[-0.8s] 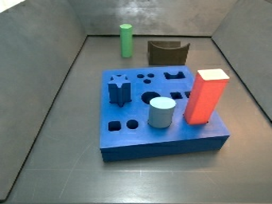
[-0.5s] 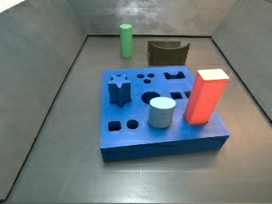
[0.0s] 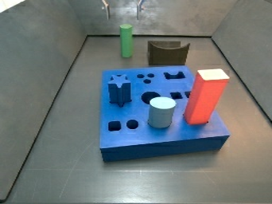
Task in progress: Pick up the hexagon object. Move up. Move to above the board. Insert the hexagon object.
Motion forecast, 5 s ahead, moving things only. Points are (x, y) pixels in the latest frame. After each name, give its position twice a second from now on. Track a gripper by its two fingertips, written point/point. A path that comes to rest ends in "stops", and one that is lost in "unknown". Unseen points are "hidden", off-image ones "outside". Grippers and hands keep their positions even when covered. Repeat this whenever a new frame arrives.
green hexagonal peg: (126, 41) (126, 41) (126, 41) (126, 42) (126, 43) (127, 34) (128, 19) (128, 9) hidden hidden hidden
gripper: (137, 19)/(112, 19) (140, 31)/(115, 33) (139, 40)/(115, 41) (132, 41)/(121, 42) (133, 41)/(122, 41) (134, 34)/(122, 35) (134, 19)/(123, 20) outside/(123, 0) outside outside outside

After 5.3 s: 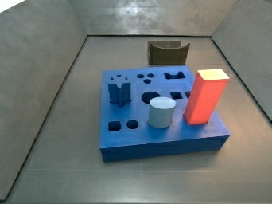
green hexagonal peg: hidden hidden (123, 8) (123, 21) (123, 37) (124, 54) (116, 57) (111, 57) (116, 57) (117, 63) (117, 71)
gripper: outside outside outside (134, 25)/(114, 24) (133, 43)/(115, 43) (133, 58)/(117, 59) (125, 58)/(109, 59) (120, 56)/(104, 58) (125, 57)/(109, 59) (126, 61)/(110, 63) (126, 71)/(111, 72)

